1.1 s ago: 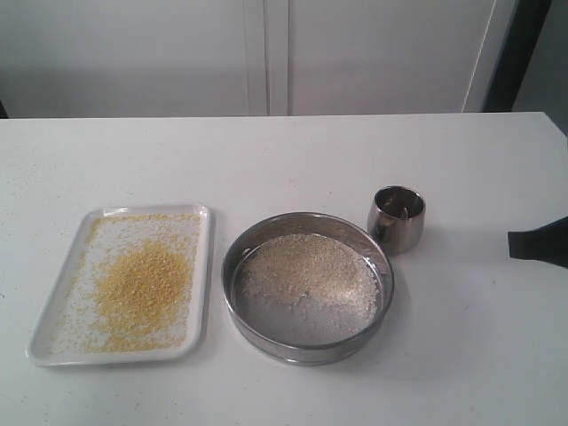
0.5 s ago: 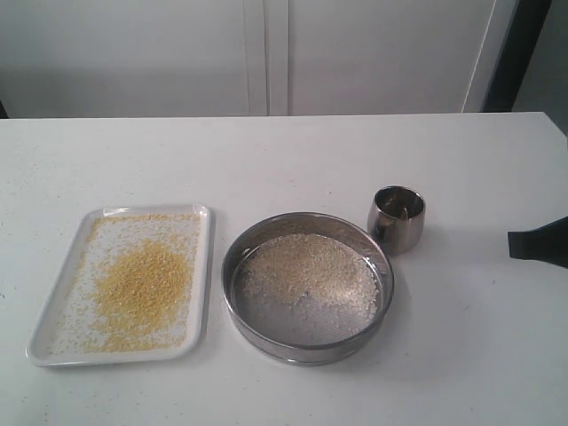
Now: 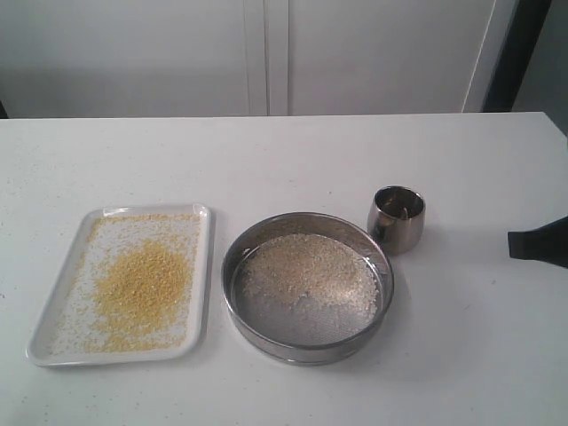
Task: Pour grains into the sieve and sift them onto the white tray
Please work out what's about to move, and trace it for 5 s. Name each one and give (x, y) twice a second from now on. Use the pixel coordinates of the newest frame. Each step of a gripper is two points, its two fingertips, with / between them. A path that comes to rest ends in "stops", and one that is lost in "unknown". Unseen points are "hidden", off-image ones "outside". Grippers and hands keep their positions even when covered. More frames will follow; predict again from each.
robot's right gripper: (555, 236)/(555, 236) (555, 236)/(555, 236) (555, 236)/(555, 236) (557, 235)/(557, 235) outside outside outside outside outside outside outside

